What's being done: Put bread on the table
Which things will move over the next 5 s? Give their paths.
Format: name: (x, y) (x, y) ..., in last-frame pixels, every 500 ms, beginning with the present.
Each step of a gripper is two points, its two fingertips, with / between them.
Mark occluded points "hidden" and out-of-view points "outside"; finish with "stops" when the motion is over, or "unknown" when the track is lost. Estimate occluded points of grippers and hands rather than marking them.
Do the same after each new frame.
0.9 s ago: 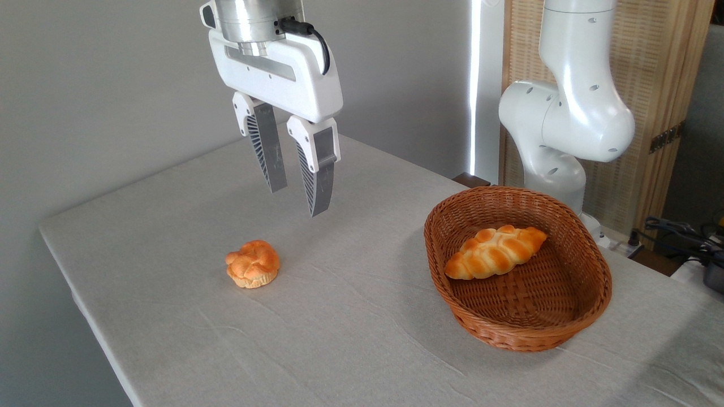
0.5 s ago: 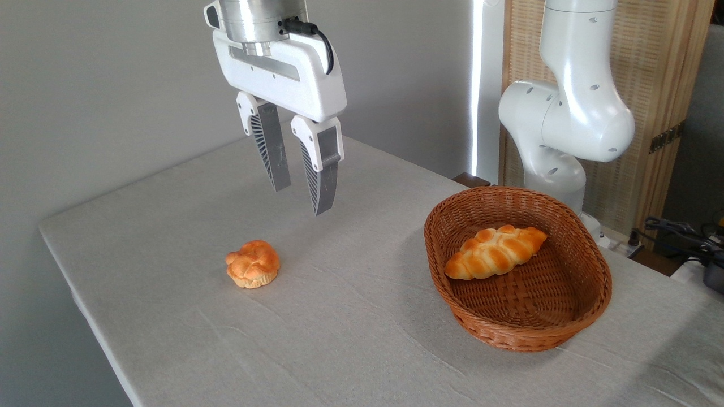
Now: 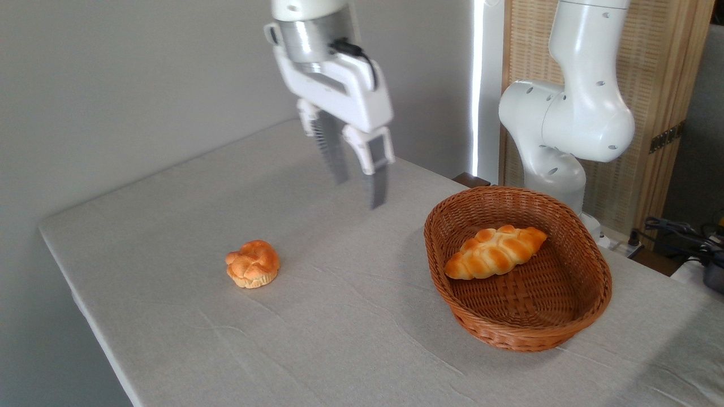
braided bread loaf: (494, 252) (494, 252) (494, 252) (498, 257) (498, 257) (503, 254) (488, 226) (365, 236) (316, 276) (310, 285) (314, 301)
robot gripper: (342, 182)/(378, 207) (454, 207)/(485, 233) (483, 236)/(510, 261) (490, 246)/(518, 272) (492, 249)/(516, 270) (502, 251)/(518, 265) (488, 222)/(503, 235) (366, 227)/(381, 242) (312, 263)/(335, 287) (305, 270)/(330, 297) (291, 254)/(320, 282)

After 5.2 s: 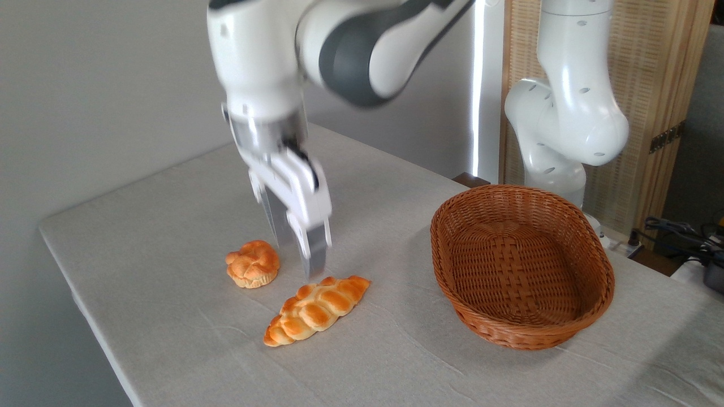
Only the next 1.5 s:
robot gripper: (285, 246)/(315, 275) (281, 220)/(312, 248) (277, 194)/(310, 221) (274, 173)/(308, 199)

